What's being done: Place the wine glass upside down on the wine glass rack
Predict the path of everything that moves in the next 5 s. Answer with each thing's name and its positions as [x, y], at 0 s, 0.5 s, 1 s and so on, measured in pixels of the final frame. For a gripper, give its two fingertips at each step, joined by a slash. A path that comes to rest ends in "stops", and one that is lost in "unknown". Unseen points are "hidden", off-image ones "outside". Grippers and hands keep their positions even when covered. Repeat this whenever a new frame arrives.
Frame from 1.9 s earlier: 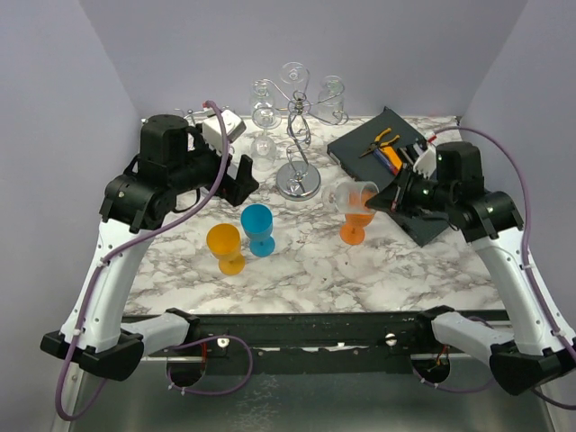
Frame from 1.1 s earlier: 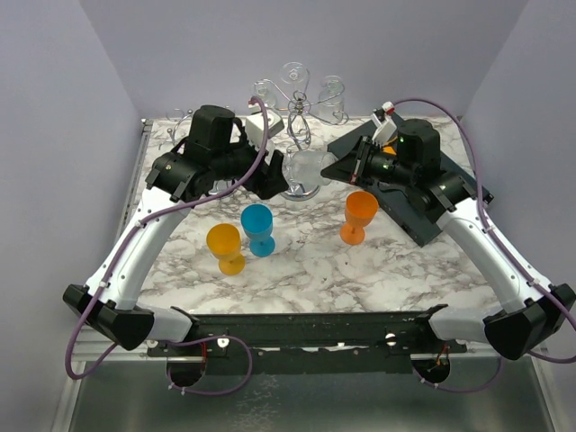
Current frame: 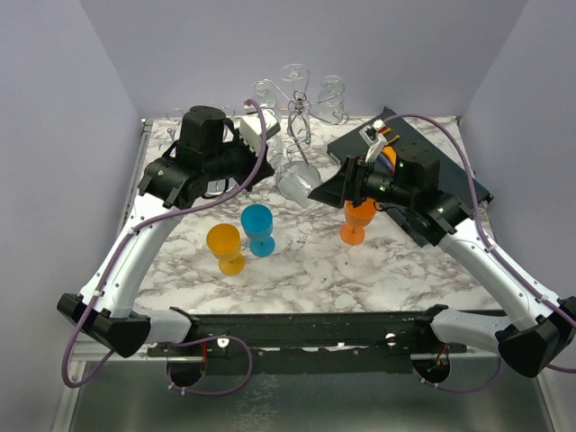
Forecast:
clear wine glass: [296, 184] [286, 191] [288, 188] [289, 185] [302, 170] [324, 149] [321, 141] [311, 138] [303, 138] [297, 141] [299, 146]
robot's left gripper: [274, 170]/[274, 170] [264, 168]/[265, 168] [269, 167]/[269, 167] [269, 165]/[269, 166] [257, 139]/[275, 181] [242, 140]/[268, 178] stops
robot's right gripper: [310, 192]/[322, 190] [314, 194]/[329, 182] [280, 207]/[292, 188] [273, 211]/[280, 196] [290, 191]/[306, 176] [317, 161]/[336, 149] [307, 160]/[325, 148] [295, 153]/[311, 140] [289, 154]/[304, 140] [281, 159]/[296, 144] [284, 163]/[299, 147]

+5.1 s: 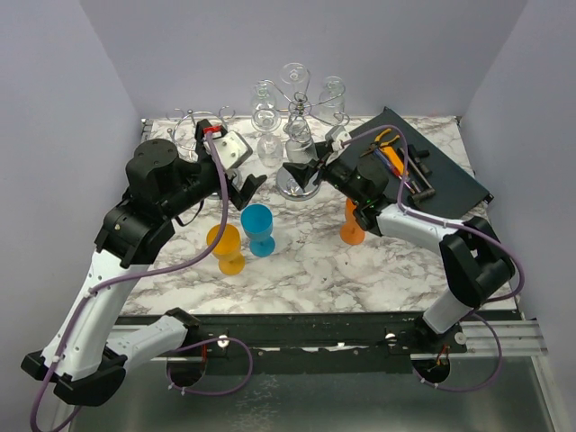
clear wine glass: [300, 147] [302, 147] [302, 150] [300, 151] [301, 150] [303, 149] [309, 148] [314, 147] [342, 147] [332, 171] [323, 182]
robot's left gripper: [238, 141]/[266, 176] [237, 139]/[266, 172] [235, 136]/[265, 168] [234, 136]/[265, 168] [233, 135]/[264, 168] [231, 135]/[262, 168] [230, 136]/[261, 168] [228, 136]/[260, 168] [236, 138]/[265, 172] [275, 139]/[286, 176] [308, 151]/[312, 188]
robot's right gripper: [285, 163]/[300, 146] [286, 161]/[303, 143] [286, 161]/[303, 144] [284, 161]/[301, 144] [284, 161]/[300, 144] [286, 158]/[302, 145] [291, 160]/[308, 148] [297, 155]/[315, 144] [328, 153]/[348, 139] [318, 197]/[326, 175] [312, 204]/[316, 184]

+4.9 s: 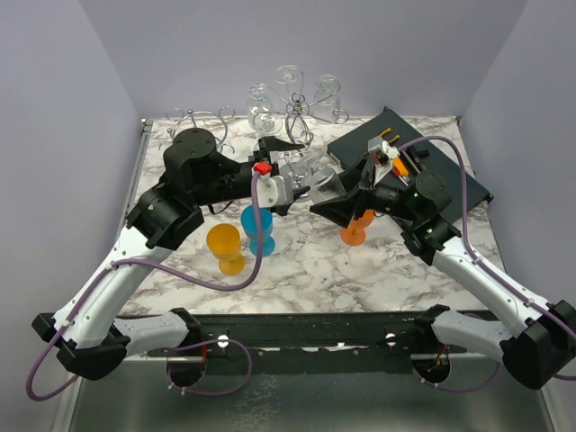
clear wine glass: [323, 182] [323, 182] [316, 182] [310, 185] [309, 186] [310, 186] [320, 170] [332, 150] [321, 142] [313, 141] [308, 141]
robot's left gripper: [305, 147]/[310, 186] [314, 160]/[316, 177] [321, 160]/[321, 161] [315, 177]/[315, 177] [314, 176]/[314, 176] [315, 176]/[315, 179] [311, 151]/[312, 192] [263, 135]/[282, 176] [241, 141]/[264, 180] stops
robot's right gripper: [312, 204]/[316, 185] [312, 203]/[316, 184] [305, 203]/[310, 185] [306, 197]/[313, 171] [306, 212]/[312, 184] [302, 208]/[305, 188] [309, 192]/[322, 177] [319, 168]/[334, 157] [310, 159]/[322, 148] [303, 156]/[313, 144] [299, 158]/[309, 146]

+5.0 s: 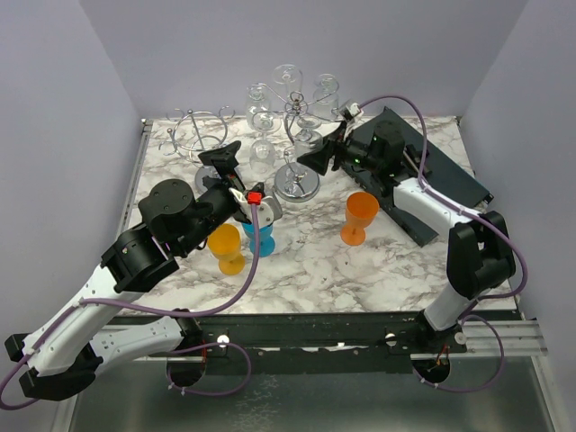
clear wine glass: [308, 141] [300, 142] [296, 141] [297, 137] [298, 137] [299, 142] [301, 145] [306, 147] [307, 147] [305, 150] [303, 153]
robot's left gripper: [241, 144]/[263, 183] [242, 145]/[263, 184] [240, 145]/[262, 184] [240, 145]/[262, 184] [238, 145]/[260, 184] [238, 145]/[260, 184] [239, 145]/[261, 184] [239, 145]/[261, 184] [238, 146]/[260, 185] [248, 136]/[273, 176] [274, 91]/[304, 124]
robot's right gripper: [299, 158]/[309, 146] [289, 159]/[300, 147] [286, 160]/[298, 147] [285, 151]/[300, 139] [287, 152]/[302, 138] [289, 158]/[304, 143] [290, 162]/[306, 146] [296, 160]/[312, 146] [293, 163]/[313, 148] [308, 170]/[333, 153] [356, 115]/[381, 108]

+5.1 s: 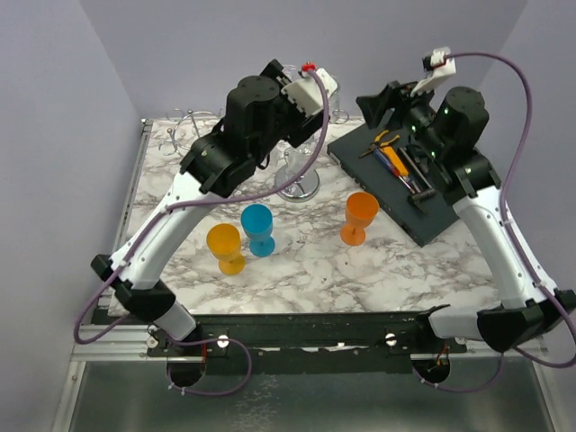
robot's left gripper: [275, 83]/[305, 113] [281, 90]/[300, 104] [280, 96]/[295, 105] [280, 94]/[293, 101] [287, 94]/[292, 97] [286, 97]/[290, 100] [284, 98]/[288, 101] [284, 98]/[288, 100] [285, 97]/[288, 99] [291, 86]/[294, 88] [284, 89]/[290, 93]
robot's right gripper: [359, 98]/[384, 93] [345, 99]/[358, 99] [345, 114]/[354, 114] [347, 115]/[350, 115] [349, 124]/[349, 124] [350, 120]/[358, 120] [341, 114]/[353, 116] [341, 115]/[343, 116] [345, 118]/[345, 118] [348, 124]/[348, 124] [345, 116]/[345, 116]

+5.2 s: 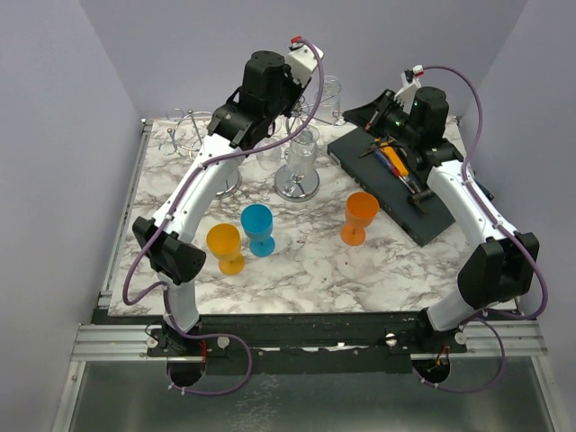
blue goblet: [258, 229] [258, 229] [258, 229] [258, 229] [258, 229] [258, 229] [258, 229] [261, 227] [264, 225] [297, 187] [305, 180]
robot's left gripper: [284, 85]/[292, 91] [292, 94]/[296, 98] [296, 94]/[299, 97] [300, 92]/[303, 95] [279, 85]/[295, 99] [234, 100]/[270, 124] [201, 146]/[237, 169] [196, 158]/[233, 180] [204, 164]/[238, 187] [229, 171]/[260, 193] [254, 180]/[279, 199]
robot's right gripper: [345, 116]/[345, 116] [346, 115]/[346, 115] [350, 119]/[350, 119] [350, 125]/[350, 125] [349, 110]/[354, 112] [326, 121]/[348, 117] [266, 200]/[288, 188] [260, 213]/[279, 203] [273, 209]/[273, 209] [324, 164]/[324, 164] [322, 167]/[322, 167]

